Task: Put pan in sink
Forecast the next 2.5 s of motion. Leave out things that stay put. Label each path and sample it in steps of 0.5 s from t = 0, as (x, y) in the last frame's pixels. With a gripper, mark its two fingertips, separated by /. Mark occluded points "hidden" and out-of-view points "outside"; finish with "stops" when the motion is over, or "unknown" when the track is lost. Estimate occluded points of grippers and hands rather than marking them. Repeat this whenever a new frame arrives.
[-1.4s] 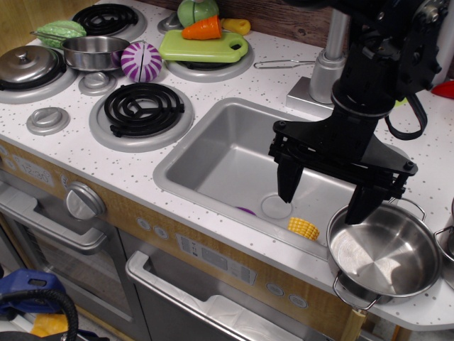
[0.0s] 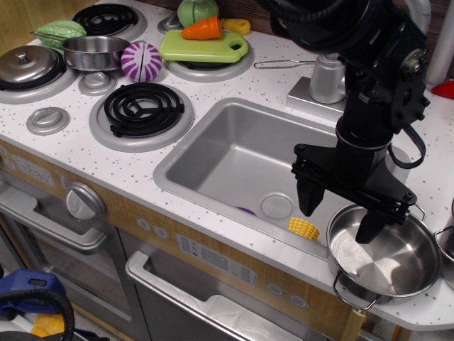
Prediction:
two-handled steel pan: (383, 251) (372, 237) (361, 222) (332, 180) (294, 157) (300, 167)
black robot gripper: (306, 215)/(362, 242) (309, 205)/(344, 222) (311, 195)/(326, 203) (291, 151)/(297, 155) (266, 128)/(271, 133) (273, 139)/(278, 143)

